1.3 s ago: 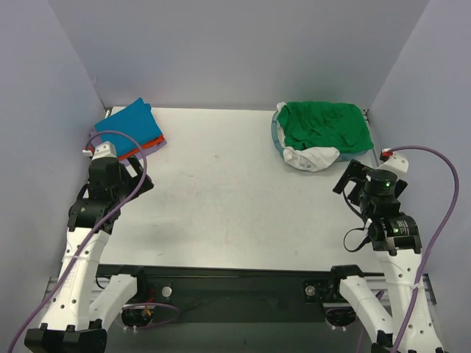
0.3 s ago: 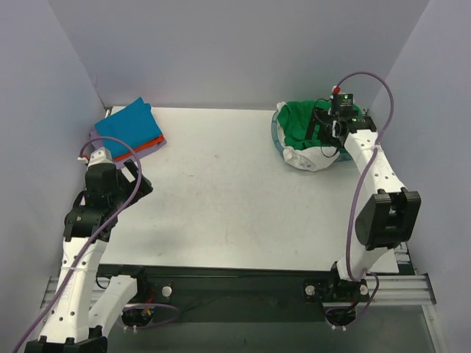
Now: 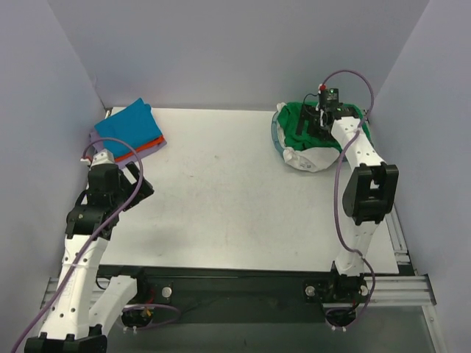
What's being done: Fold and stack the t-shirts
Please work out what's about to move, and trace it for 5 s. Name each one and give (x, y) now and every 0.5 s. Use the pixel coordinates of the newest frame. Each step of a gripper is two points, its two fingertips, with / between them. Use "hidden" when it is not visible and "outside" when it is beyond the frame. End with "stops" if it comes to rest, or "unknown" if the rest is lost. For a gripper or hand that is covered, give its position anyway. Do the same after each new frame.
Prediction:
green t-shirt: (325, 126) (322, 122) (320, 118) (313, 112) (256, 146) (229, 205) (227, 215) (227, 215) (227, 213) (218, 189) (223, 188)
robot's left gripper: (128, 198)/(150, 185) (130, 199)/(152, 185) (130, 199)/(152, 184) (131, 202)/(153, 187) (133, 203)/(155, 190) (135, 204)/(155, 192) (165, 223)/(183, 213) (185, 222)/(201, 212) (198, 211)/(198, 211) (179, 164)/(179, 164) (157, 161)/(171, 156)
robot's right gripper: (297, 134)/(320, 139) (292, 144)/(310, 146) (302, 137)/(304, 137) (316, 68)/(320, 69) (270, 50)/(273, 49) (267, 131)/(285, 134) (273, 183)/(293, 185) (267, 188)/(283, 190) (264, 185)/(268, 186) (271, 177)/(273, 177) (285, 218)/(296, 218)

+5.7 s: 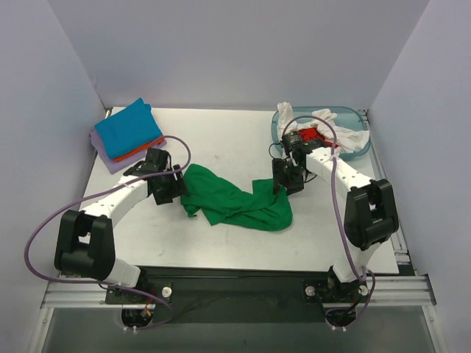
robot's left gripper: (173, 200)/(189, 194) (175, 197)/(189, 190) (190, 189)/(190, 189) (186, 167)/(186, 167) (172, 176)/(172, 176) (176, 188)/(187, 181) (188, 202)/(197, 199) (196, 212)/(203, 210) (200, 210)/(201, 210) (200, 213)/(200, 213) (195, 223)/(198, 221)
robot's right gripper: (274, 193)/(286, 194) (263, 185)/(275, 186) (262, 191)/(264, 191) (277, 172)/(280, 173) (303, 175)/(305, 176) (291, 190)/(293, 191) (286, 197)/(288, 197) stops

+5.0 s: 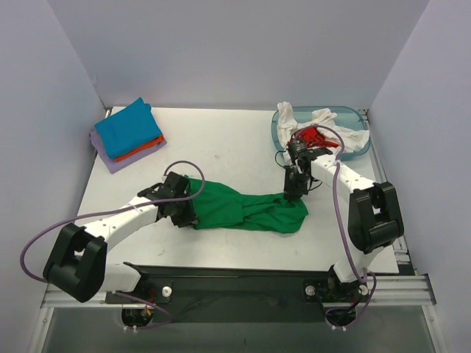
green t-shirt: (241, 208) (241, 208) (241, 208) (239, 207) (233, 207) (222, 209) (222, 210) (222, 210) (223, 209) (226, 207) (215, 186)
robot's left gripper: (195, 224)/(198, 222) (193, 228)/(200, 225) (198, 223)/(199, 222) (195, 218)/(196, 218) (176, 200)/(176, 200) (149, 205)/(149, 205) (154, 214)/(154, 214) (156, 218)/(156, 218) (156, 218)/(157, 218) (158, 209)/(158, 209) (141, 151)/(141, 151)
robot's right gripper: (285, 200)/(287, 200) (285, 200)/(287, 200) (285, 200)/(287, 200) (285, 200)/(287, 201) (285, 202)/(288, 202) (299, 232)/(307, 232) (275, 204)/(287, 203) (251, 207)/(260, 205) (257, 210)/(264, 208) (268, 198)/(270, 197) (297, 144)/(300, 144)

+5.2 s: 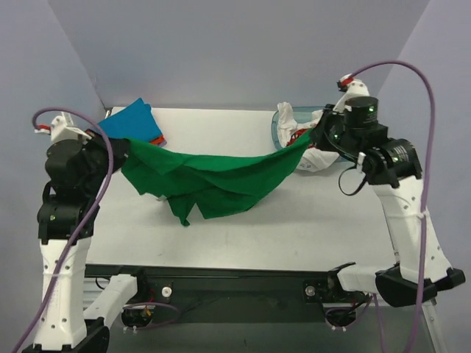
green t-shirt: (209, 176) (212, 163) (228, 179) (230, 138) (214, 153) (219, 193) (236, 204) (236, 204) (236, 203) (236, 192) (237, 187)
robot's left gripper: (125, 139)/(125, 139) (54, 119)/(54, 118) (144, 89)/(144, 89) (113, 69)/(113, 69) (21, 65)/(22, 65) (147, 67)/(148, 66) (184, 139)/(198, 133) (176, 200)/(190, 193) (176, 212)/(189, 204) (179, 195)/(193, 188) (177, 181)/(191, 175)
robot's right gripper: (312, 133)/(315, 133) (380, 111)/(384, 111) (312, 102)/(315, 102) (337, 81)/(340, 82) (401, 80)/(405, 80) (326, 100)/(329, 101) (306, 131)/(330, 134) (282, 187)/(303, 189) (278, 210)/(298, 214) (276, 203)/(296, 207) (274, 185)/(293, 190)

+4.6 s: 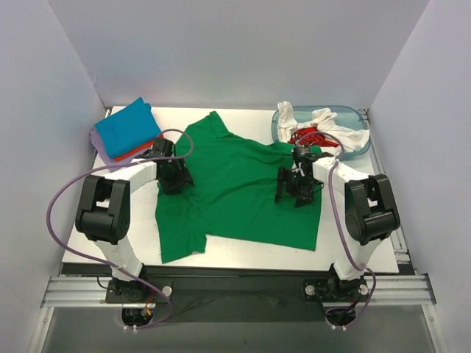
robot's left gripper: (179, 192)/(193, 185) (175, 180)/(190, 174) (153, 217)/(165, 210) (155, 243)/(164, 238) (156, 253)/(163, 249) (162, 249)/(162, 249) (162, 245)/(162, 245) (164, 243)/(164, 243) (164, 243)/(164, 243) (162, 238)/(162, 238) (154, 244)/(154, 244)
robot's right gripper: (276, 201)/(296, 205) (273, 183)/(292, 187) (272, 180)/(291, 185) (273, 182)/(292, 188) (274, 186)/(293, 191) (277, 193)/(297, 198) (301, 224)/(314, 230) (306, 239)/(314, 242) (304, 242)/(309, 244) (305, 246)/(308, 247) (305, 262)/(308, 263)

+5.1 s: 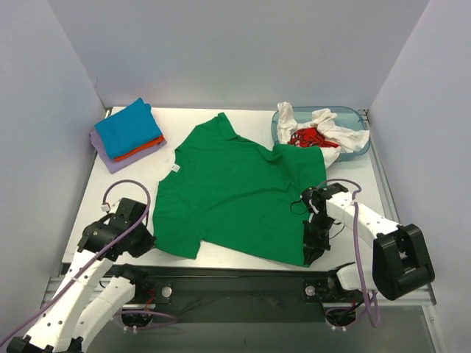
green t-shirt: (238, 196) (241, 192) (244, 186) (246, 179) stops
robot's left gripper: (154, 246)/(154, 246) (173, 212)/(173, 212) (191, 174)/(191, 174) (202, 149)/(202, 149) (201, 143)/(201, 143) (200, 144)/(200, 144) (198, 141)/(198, 141) (197, 142)/(197, 142) (193, 141)/(206, 136) (186, 175)/(199, 169) (182, 187)/(195, 181)
robot's right gripper: (305, 263)/(308, 264) (309, 251)/(311, 252) (308, 230)/(311, 231) (313, 214)/(315, 215) (316, 212)/(318, 213) (318, 211)/(320, 213) (318, 210)/(321, 211) (320, 208)/(322, 210) (321, 195)/(333, 204) (302, 189)/(315, 196) (296, 209)/(308, 216)

